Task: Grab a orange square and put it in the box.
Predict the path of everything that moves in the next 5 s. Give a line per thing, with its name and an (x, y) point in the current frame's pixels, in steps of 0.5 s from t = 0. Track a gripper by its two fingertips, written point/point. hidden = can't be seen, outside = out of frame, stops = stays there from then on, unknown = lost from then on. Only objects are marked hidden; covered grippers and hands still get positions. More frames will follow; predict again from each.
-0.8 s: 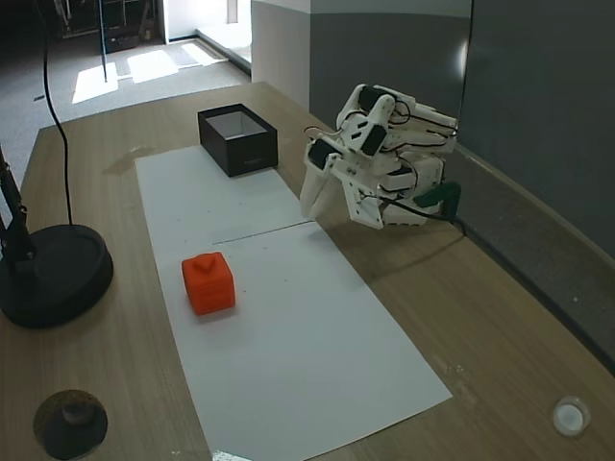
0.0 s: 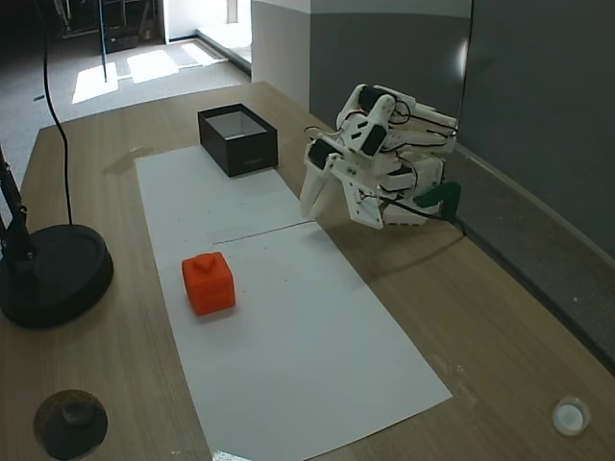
orange cube: (209, 283) (209, 283) (209, 283) (209, 283) (211, 282) (214, 280) (200, 206) (189, 106) (233, 95) (246, 106) (227, 125)
white robot gripper: (305, 215)/(311, 218) (243, 167)/(264, 188) (249, 140)/(286, 181) (204, 221)/(262, 218) (198, 250)/(250, 243) (193, 279)/(237, 268) (179, 210)/(215, 205) (172, 102)/(201, 105) (218, 91)/(244, 94) (232, 101)/(256, 104) (217, 100)/(247, 107)

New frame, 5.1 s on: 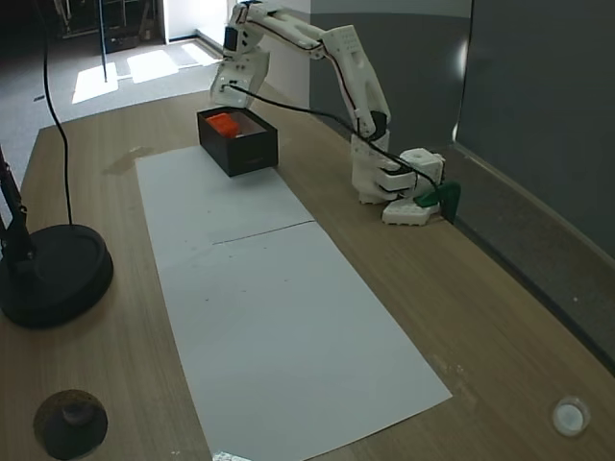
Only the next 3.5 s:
white robot gripper: (213, 99)/(245, 107) (256, 79)/(273, 86) (302, 65)/(308, 71) (328, 54)/(329, 60) (304, 73)/(305, 80) (267, 151)/(271, 157) (267, 191)/(272, 196) (290, 206)/(297, 210)

